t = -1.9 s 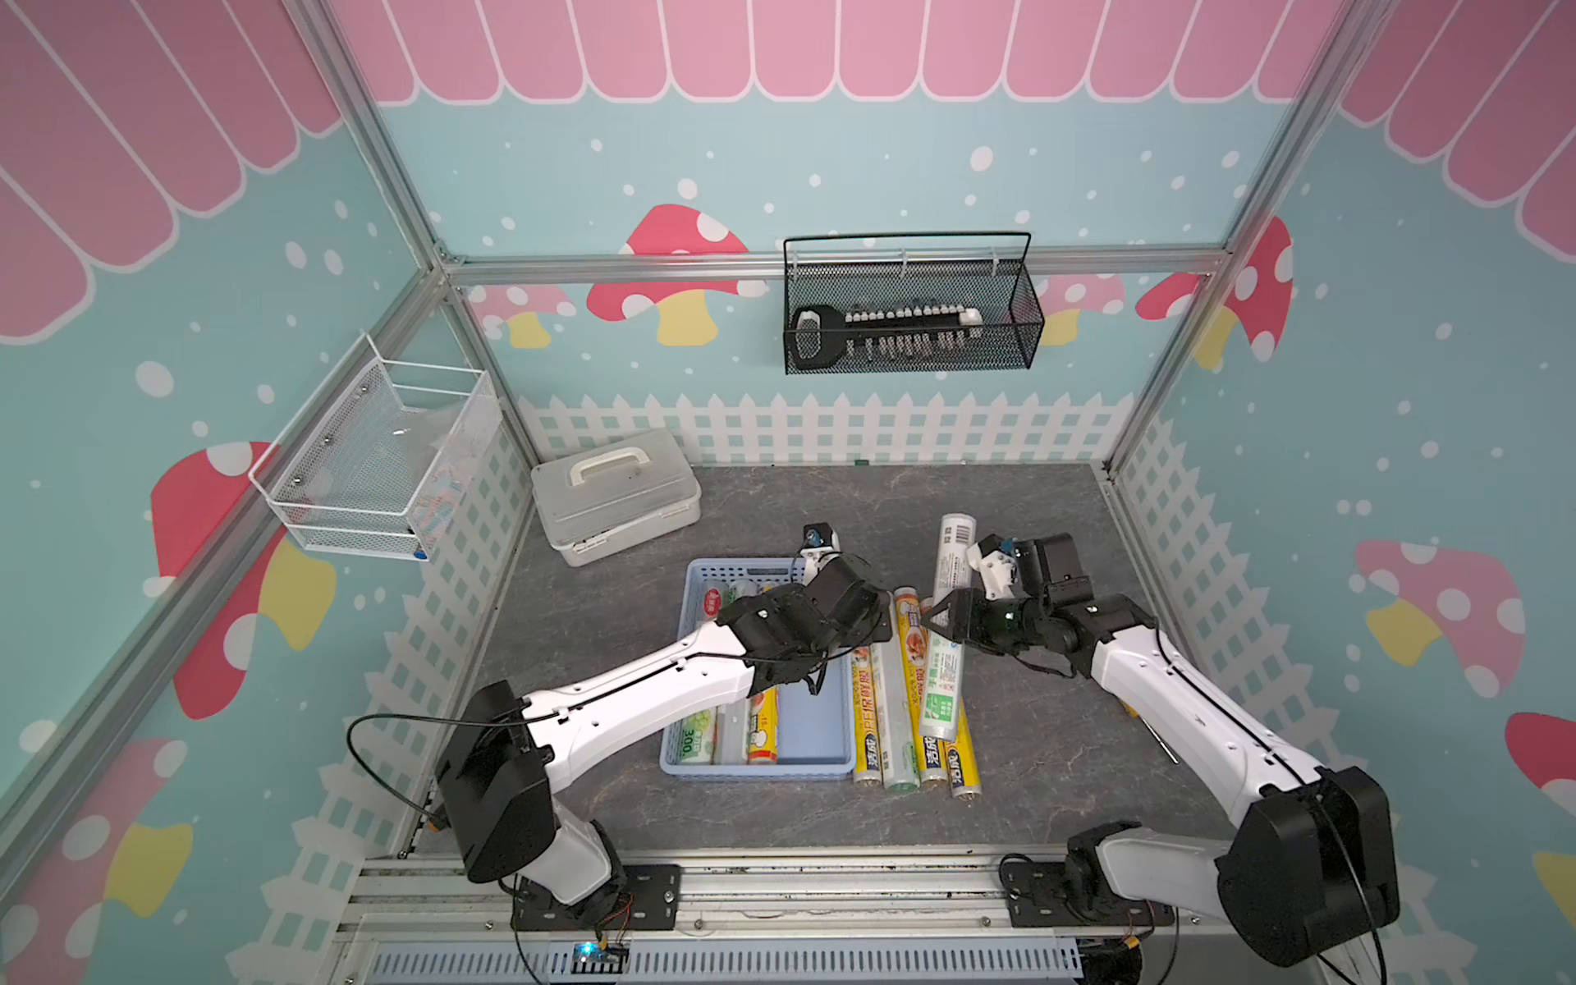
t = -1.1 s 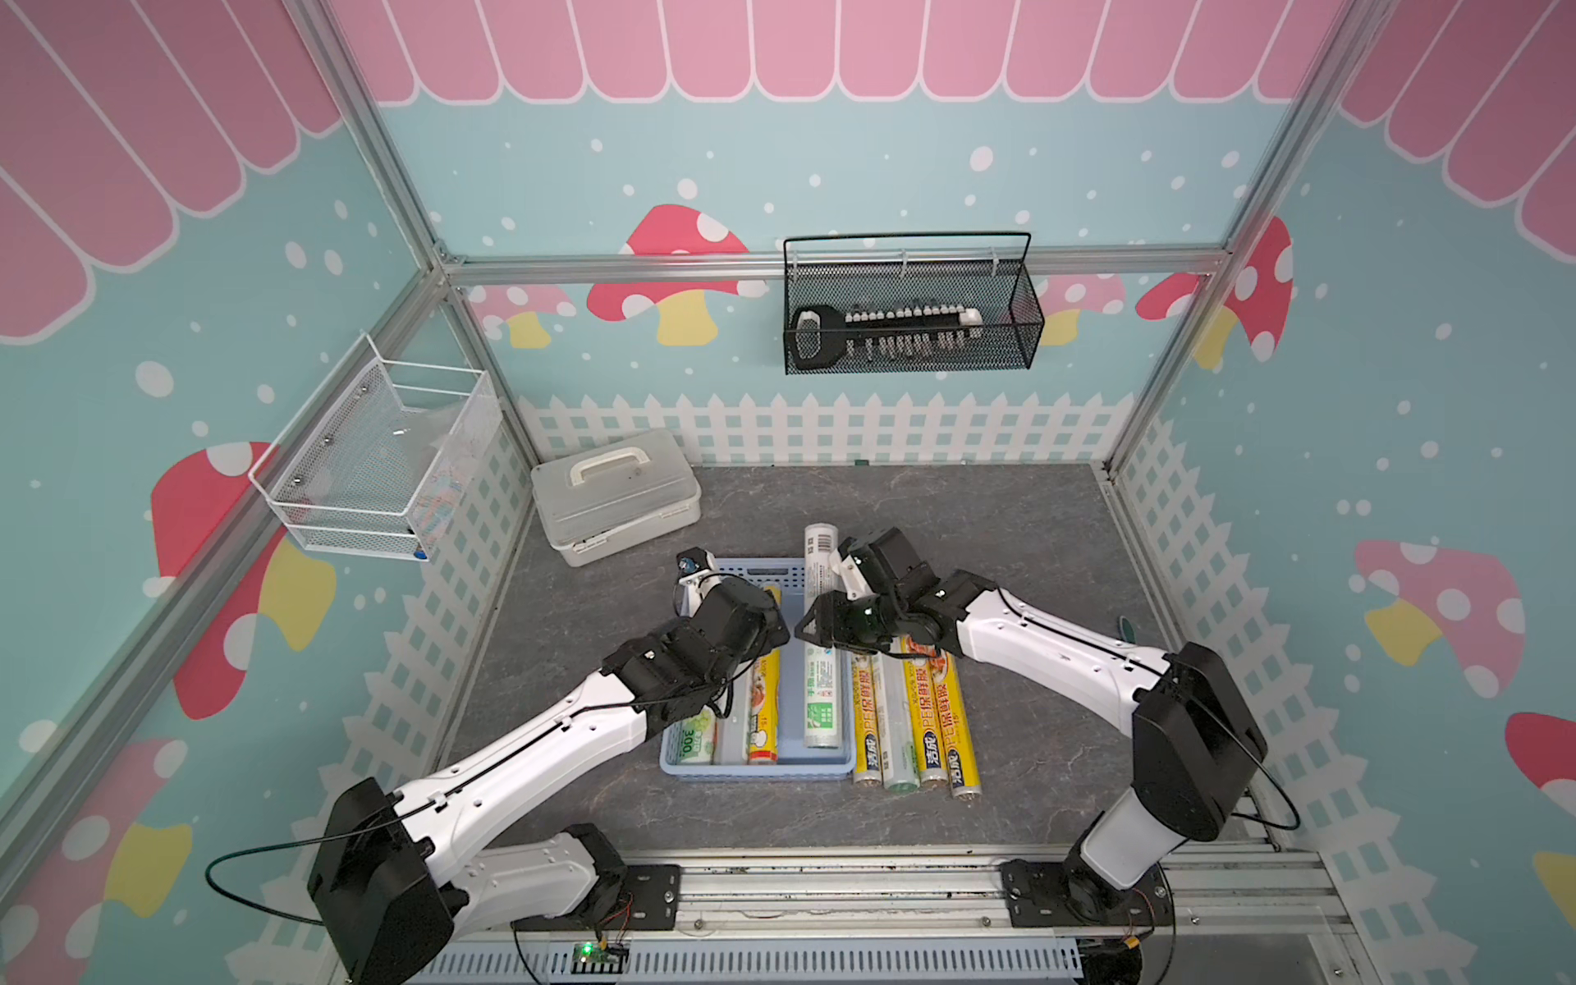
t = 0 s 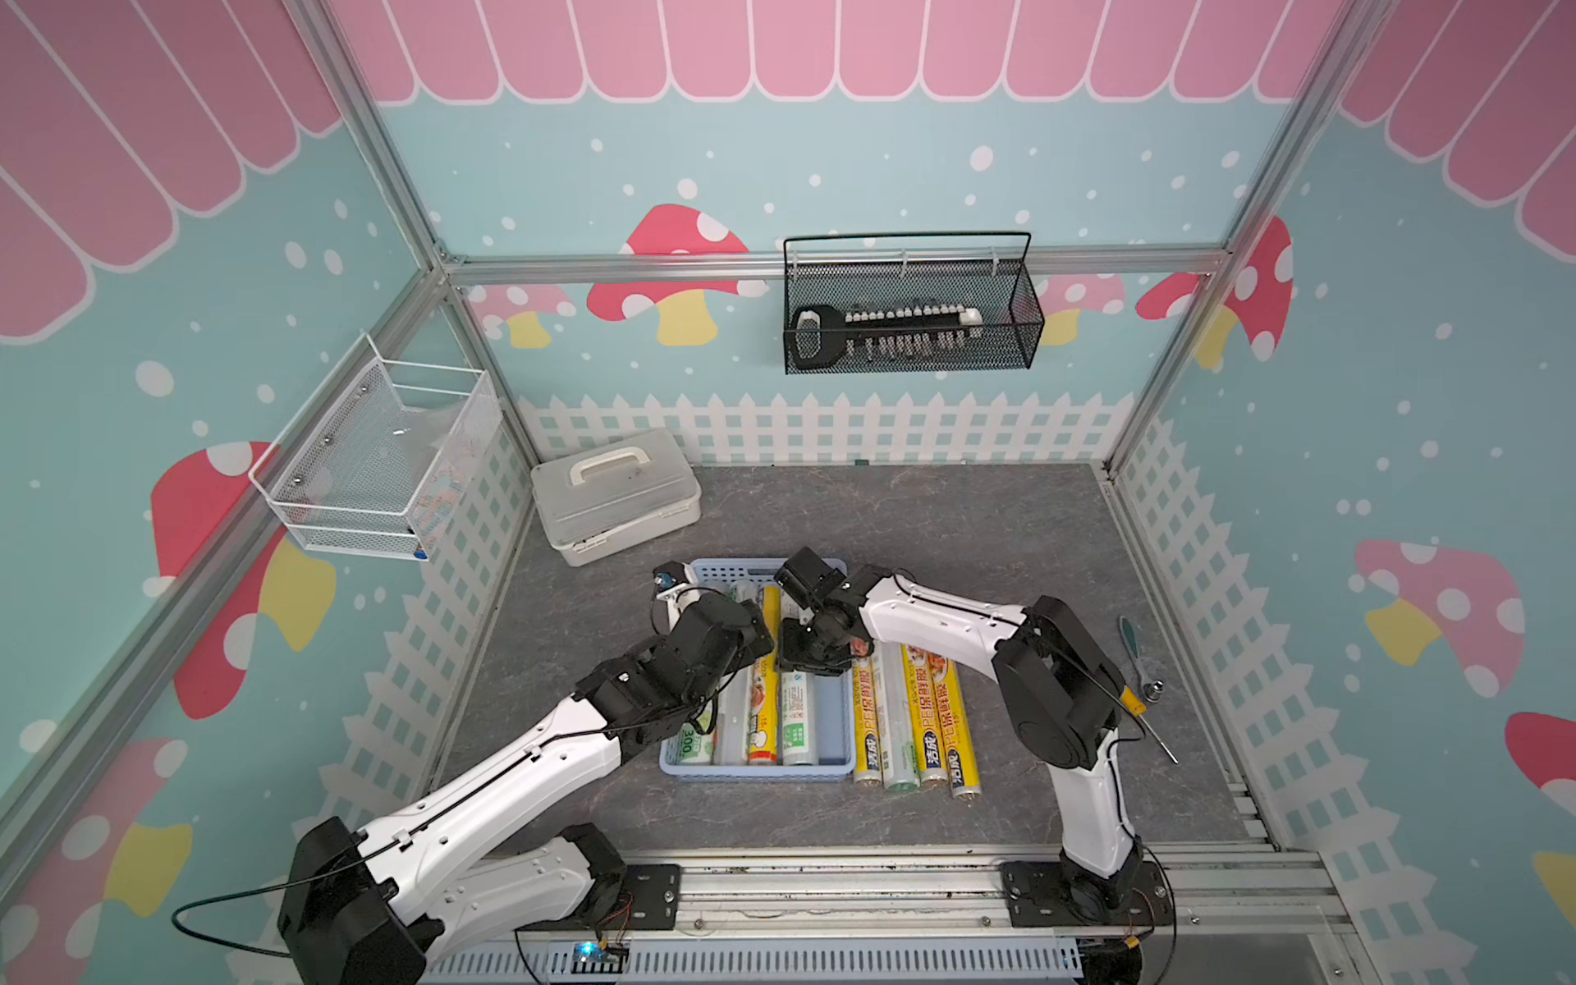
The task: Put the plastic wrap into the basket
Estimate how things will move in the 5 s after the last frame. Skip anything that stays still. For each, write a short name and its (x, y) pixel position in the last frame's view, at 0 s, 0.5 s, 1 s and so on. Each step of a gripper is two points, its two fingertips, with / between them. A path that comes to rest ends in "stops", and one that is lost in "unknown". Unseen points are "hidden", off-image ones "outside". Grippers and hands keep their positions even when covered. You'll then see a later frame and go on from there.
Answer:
robot's left gripper: (697, 636)/(758, 611) (698, 637)/(758, 612) (702, 638)/(762, 614) (726, 623)/(787, 601) (789, 622)/(851, 612) stops
robot's right gripper: (778, 667)/(806, 670) (777, 668)/(807, 671) (777, 665)/(809, 668) (833, 608)/(866, 609) (885, 644)/(910, 645) (875, 669)/(898, 668) (882, 675)/(910, 672) stops

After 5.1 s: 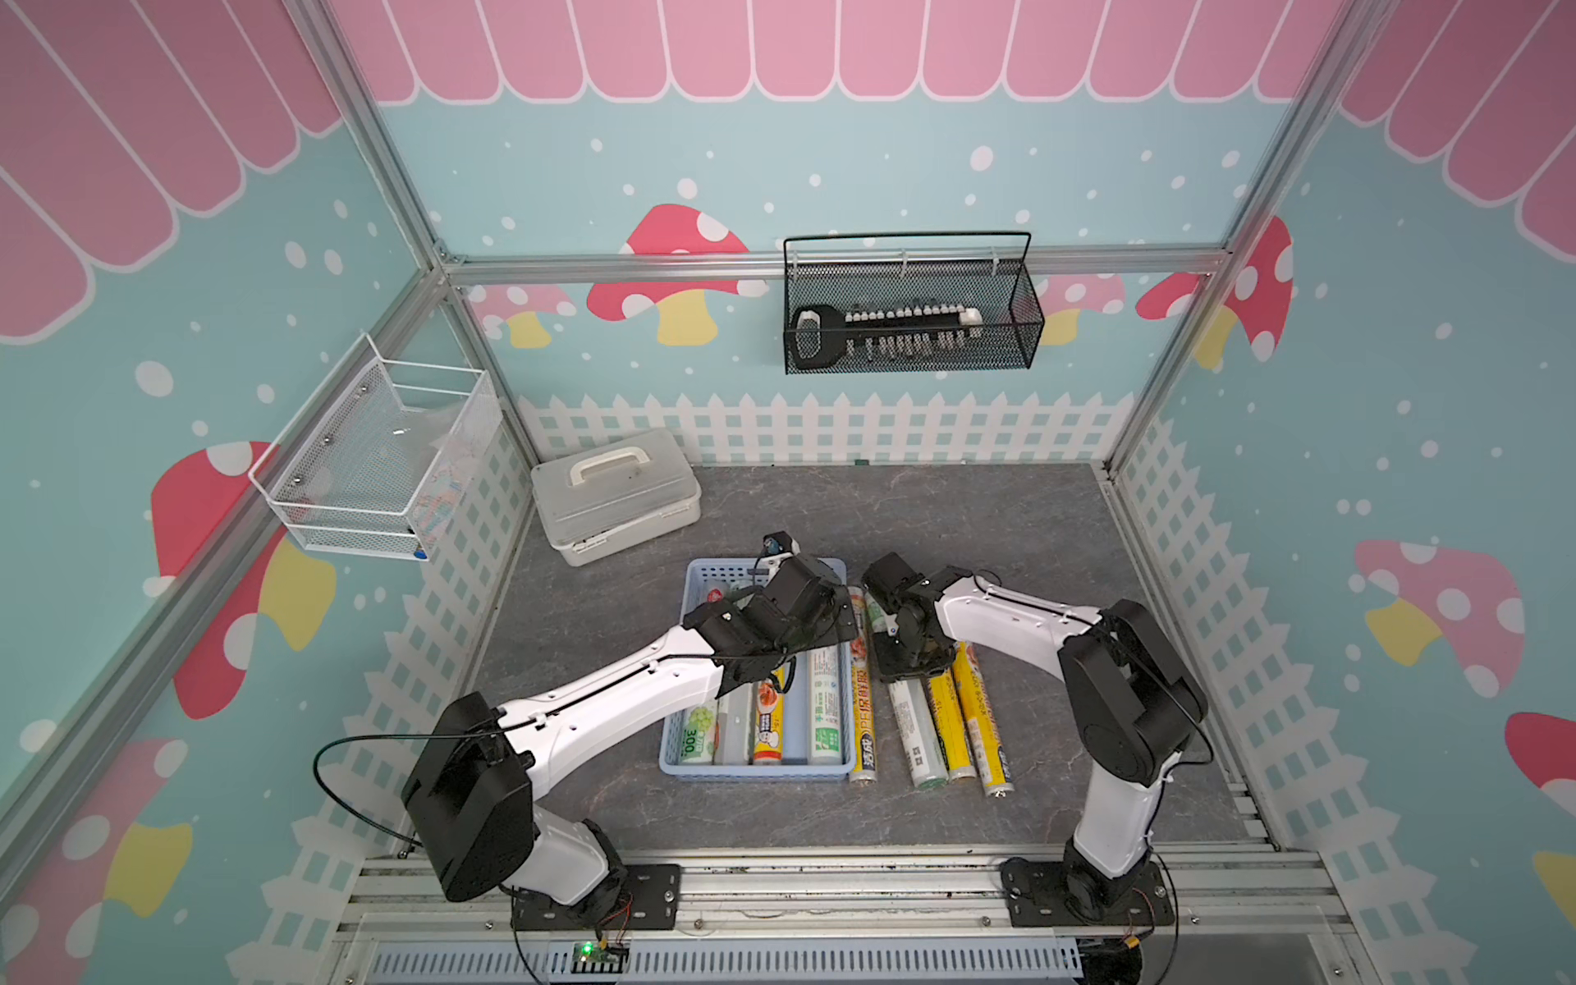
white and green plastic wrap roll: (904, 685) (904, 650) (860, 627) (812, 643) (793, 663) stops
robot's left gripper: (787, 618)/(849, 606) (777, 611)/(839, 597) (744, 610)/(806, 591) (695, 627)/(756, 600) (689, 635)/(750, 607) (688, 635)/(749, 606) (690, 637)/(751, 609) (698, 635)/(759, 609) (773, 614)/(835, 600) (867, 621)/(930, 623) (902, 645)/(965, 654)
robot's right gripper: (884, 676)/(912, 672) (884, 635)/(913, 634) (842, 611)/(868, 612) (787, 630)/(813, 632) (771, 642)/(798, 646) (778, 653)/(806, 658) (779, 651)/(809, 655) (787, 625)/(813, 628) (877, 606)/(907, 607) (948, 625)/(977, 629) (967, 660)/(995, 661)

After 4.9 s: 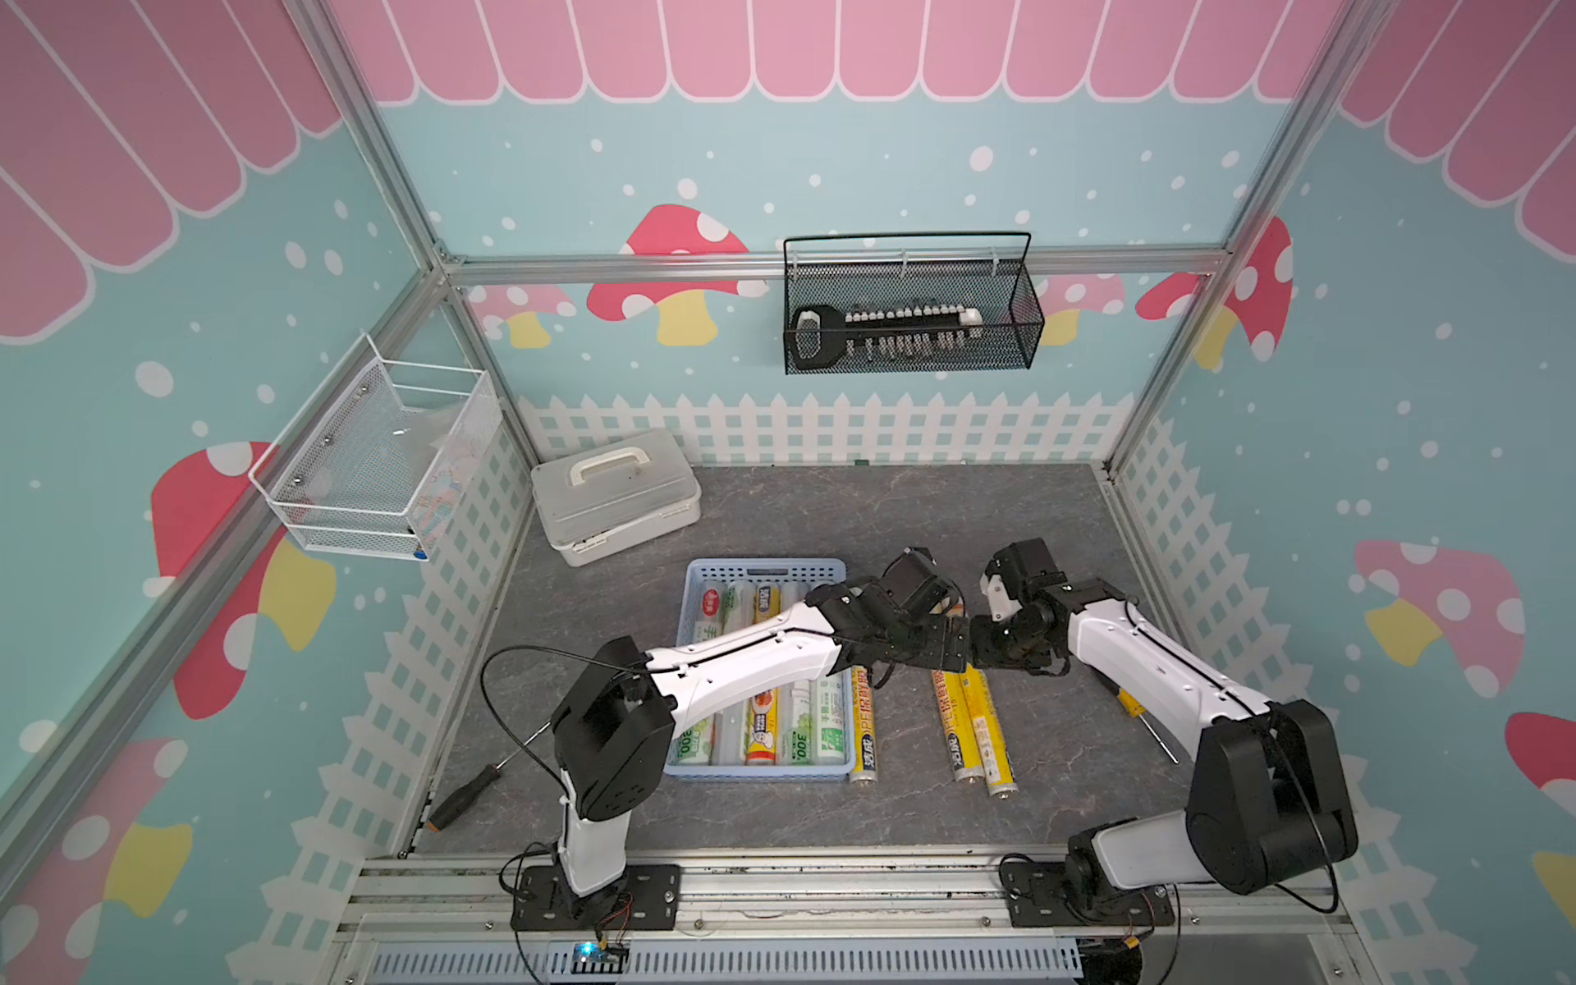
yellow plastic wrap roll: (973, 692) (976, 692) (979, 692) (986, 692) (993, 675) (984, 646) (947, 624) (847, 614) (774, 641) (740, 656) (728, 664)
robot's left gripper: (906, 640)/(969, 648) (896, 650)/(959, 659) (889, 644)/(953, 652) (889, 645)/(952, 652) (887, 640)/(950, 648) (875, 626)/(940, 633) (819, 608)/(886, 607) (742, 612)/(808, 598) (681, 633)/(747, 612) (665, 639)/(730, 616) (637, 655)/(701, 624)
robot's right gripper: (967, 656)/(995, 657) (961, 673)/(991, 673) (958, 687)/(988, 686) (963, 686)/(987, 685) (977, 672)/(1001, 670) (972, 633)/(996, 634) (930, 610)/(949, 615) (831, 599)/(848, 604) (752, 626)/(771, 631) (721, 644)/(740, 650) (712, 648)/(731, 655)

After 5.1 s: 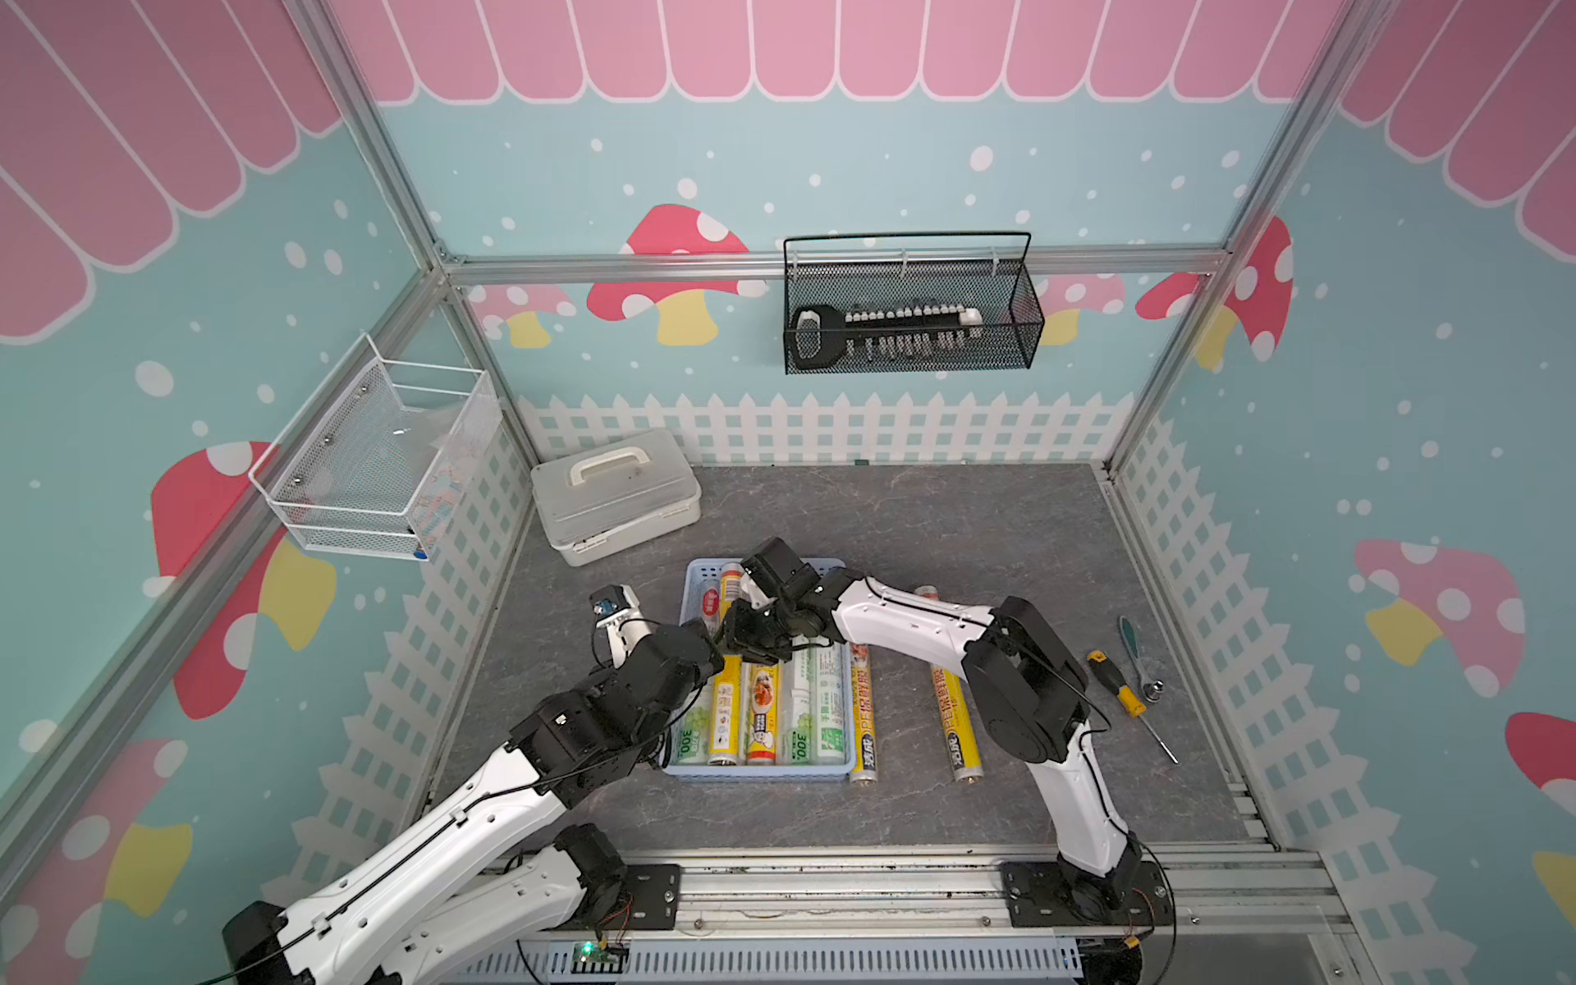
yellow plastic wrap roll: (946, 682) (946, 682) (946, 682) (946, 682) (946, 682) (946, 682) (946, 682) (948, 682) (952, 679) (955, 668) (932, 628)
robot's left gripper: (637, 655)/(701, 624) (641, 656)/(706, 627) (647, 658)/(711, 630) (676, 646)/(739, 621) (766, 618)/(829, 607) (859, 634)/(922, 638) (859, 638)/(923, 643) (854, 637)/(918, 642) (853, 636)/(917, 641) (851, 632)/(915, 637) (825, 611)/(891, 612)
robot's right gripper: (712, 648)/(732, 656) (714, 650)/(739, 658) (711, 646)/(737, 652) (762, 612)/(791, 614) (896, 618)/(930, 625) (939, 648)/(974, 651) (932, 672)/(964, 670) (931, 683)/(962, 679) (934, 688)/(961, 684) (941, 673)/(964, 670) (915, 630)/(937, 632)

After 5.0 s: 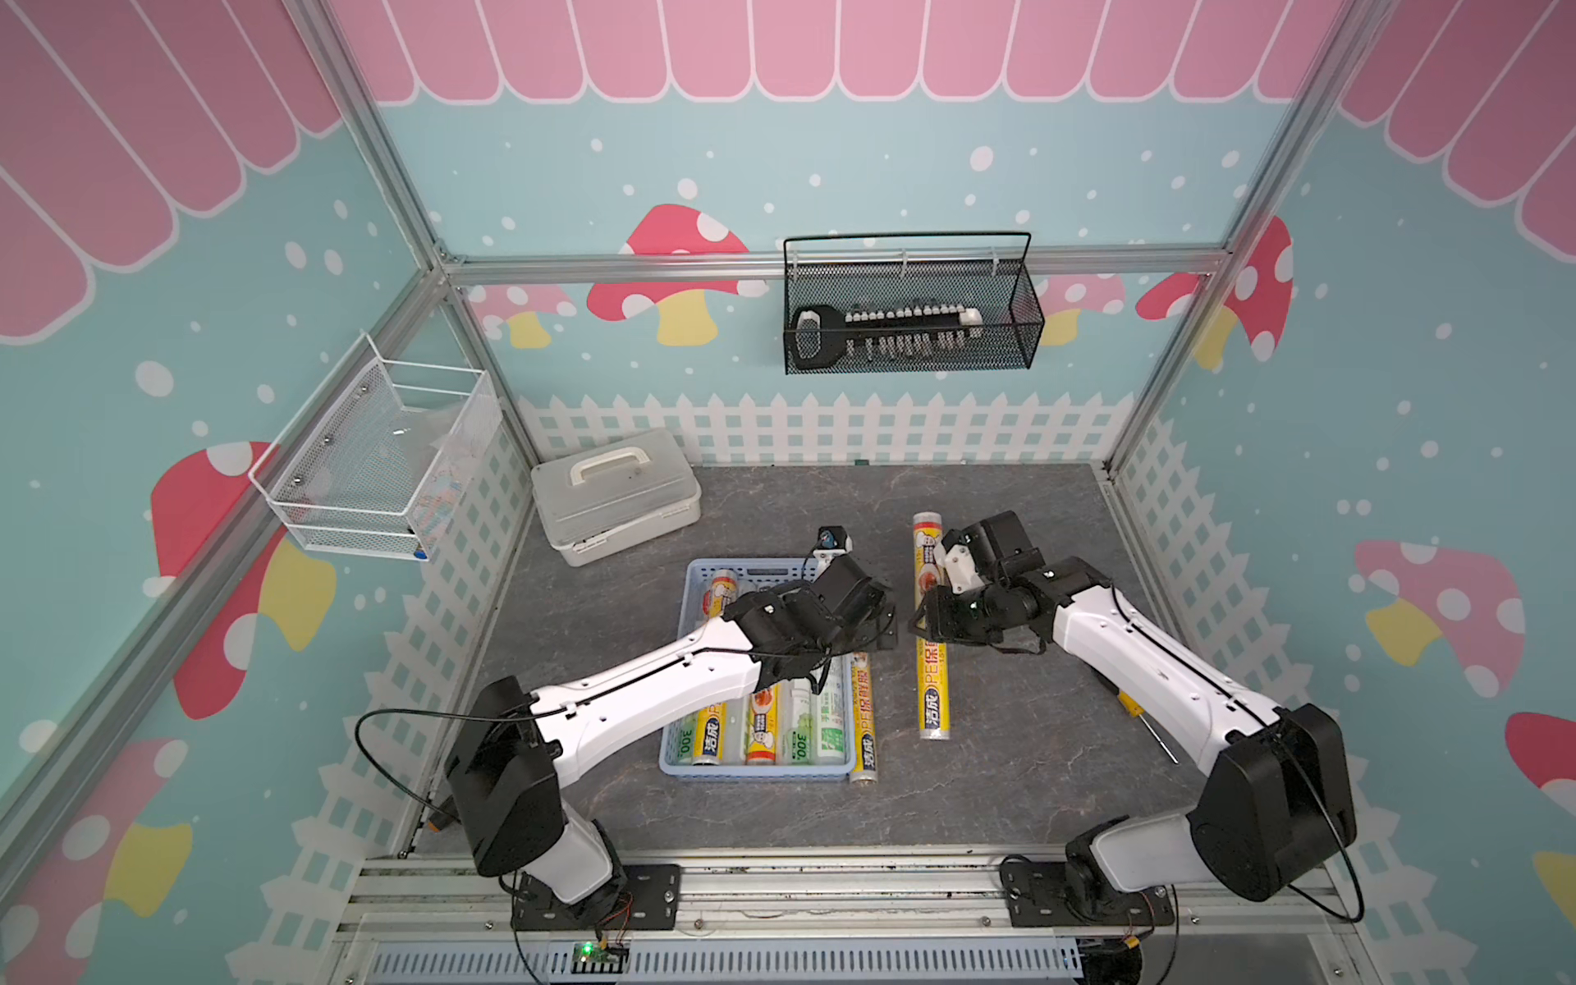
yellow plastic wrap roll: (931, 625) (844, 630) (781, 647) (765, 663) stops
robot's left gripper: (822, 610)/(888, 611) (744, 611)/(809, 596) (707, 635)/(770, 614) (686, 640)/(750, 616) (674, 644)/(737, 617) (678, 647)/(741, 621) (685, 648)/(749, 623) (697, 644)/(759, 620) (766, 626)/(829, 614) (798, 632)/(862, 627) (796, 630)/(860, 624)
robot's right gripper: (912, 627)/(933, 630) (829, 627)/(846, 632) (759, 647)/(777, 652) (744, 661)/(763, 667) (746, 656)/(765, 663) (742, 657)/(766, 666) (739, 652)/(763, 659) (774, 624)/(800, 628) (882, 627)/(910, 634) (856, 665)/(883, 671) (847, 670)/(874, 675)

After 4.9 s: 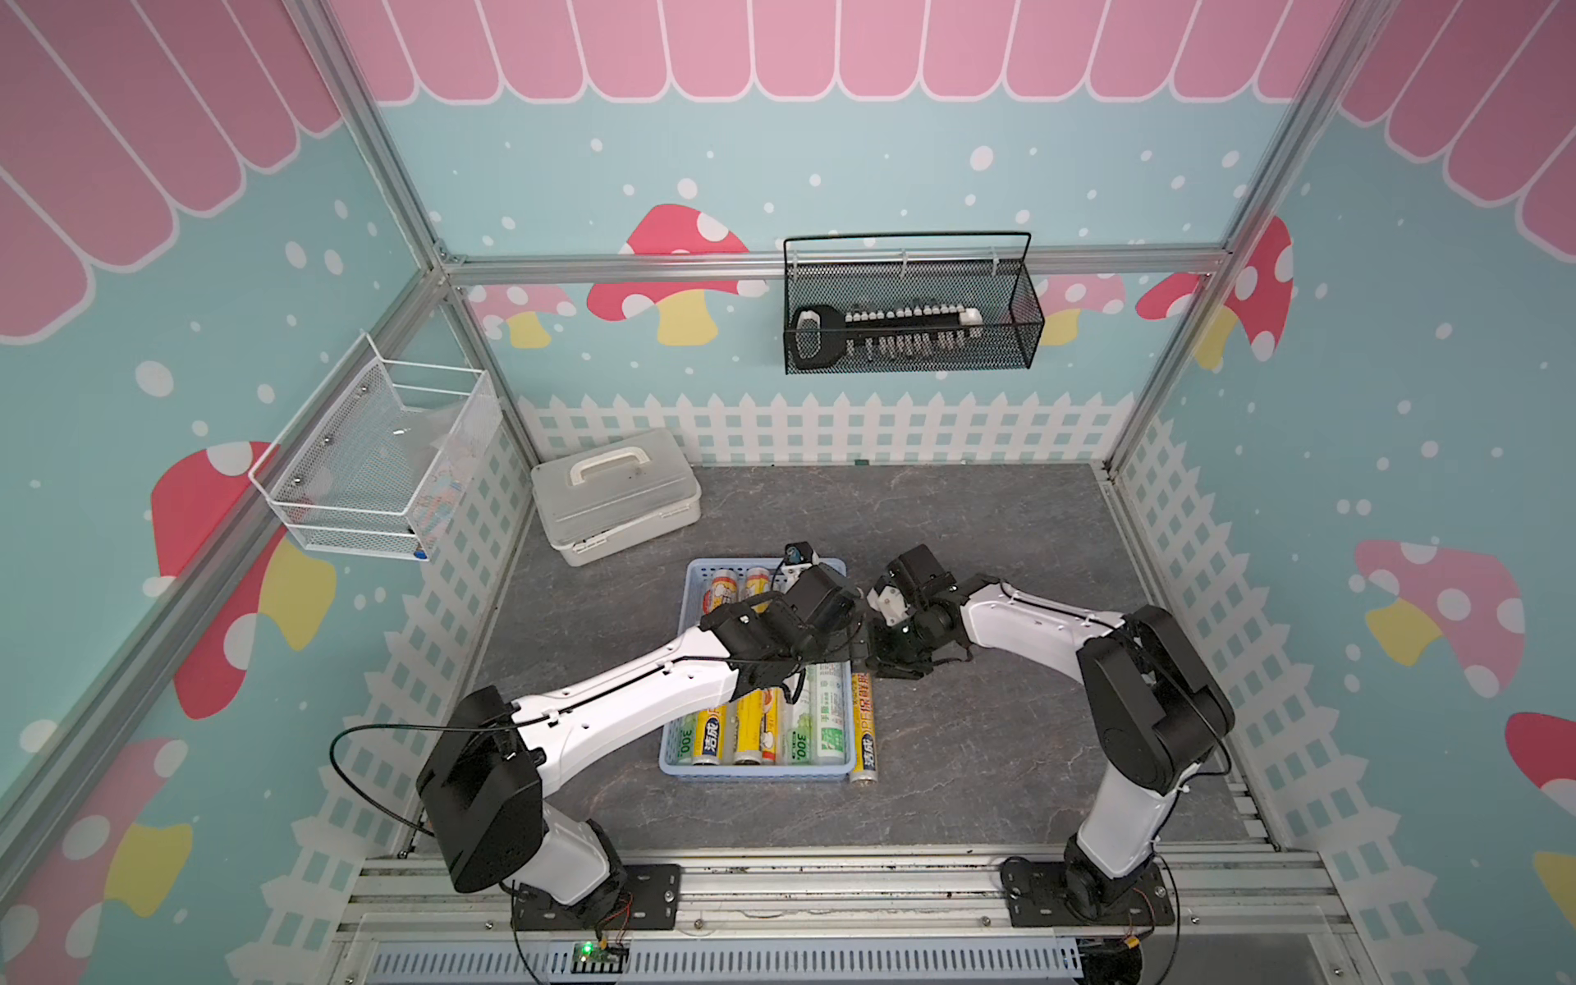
yellow plastic wrap roll: (859, 685) (878, 685) (891, 685) (903, 674) (901, 639) (852, 628) (809, 645) (793, 655) (783, 657) stops
robot's left gripper: (796, 630)/(860, 625) (796, 630)/(860, 624) (795, 629)/(859, 623) (786, 623)/(851, 616) (780, 619)/(845, 611) (744, 616)/(809, 601) (725, 624)/(791, 606) (695, 636)/(757, 613) stops
robot's right gripper: (847, 668)/(873, 674) (864, 677)/(892, 678) (872, 687)/(904, 684) (885, 683)/(907, 681) (896, 627)/(920, 627) (832, 620)/(852, 624) (785, 641)/(804, 646) (775, 650)/(794, 656) (765, 649)/(786, 656) (768, 652)/(791, 659) (780, 627)/(807, 633)

